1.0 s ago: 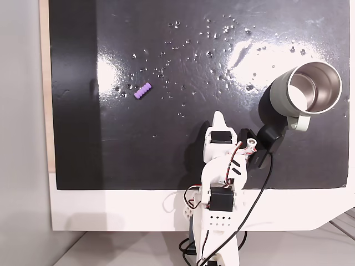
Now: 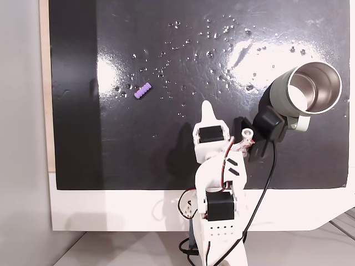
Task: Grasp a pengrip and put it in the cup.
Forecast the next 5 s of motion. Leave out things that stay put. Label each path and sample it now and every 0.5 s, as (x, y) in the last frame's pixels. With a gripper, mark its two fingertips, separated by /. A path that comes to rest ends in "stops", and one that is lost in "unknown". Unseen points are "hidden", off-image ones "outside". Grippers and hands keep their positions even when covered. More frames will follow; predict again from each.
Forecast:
purple ribbed pen grip: (143, 90) hidden hidden hidden hidden hidden hidden hidden hidden (328, 91) hidden
gripper: (206, 104)/(206, 104) (163, 71)/(163, 71) (140, 82)/(140, 82) (150, 87)/(145, 78) (145, 96)/(140, 87) (143, 100)/(142, 100) (140, 86)/(139, 85) (191, 54)/(191, 53) (291, 68)/(292, 67) (324, 95)/(324, 95) (309, 99)/(310, 99)

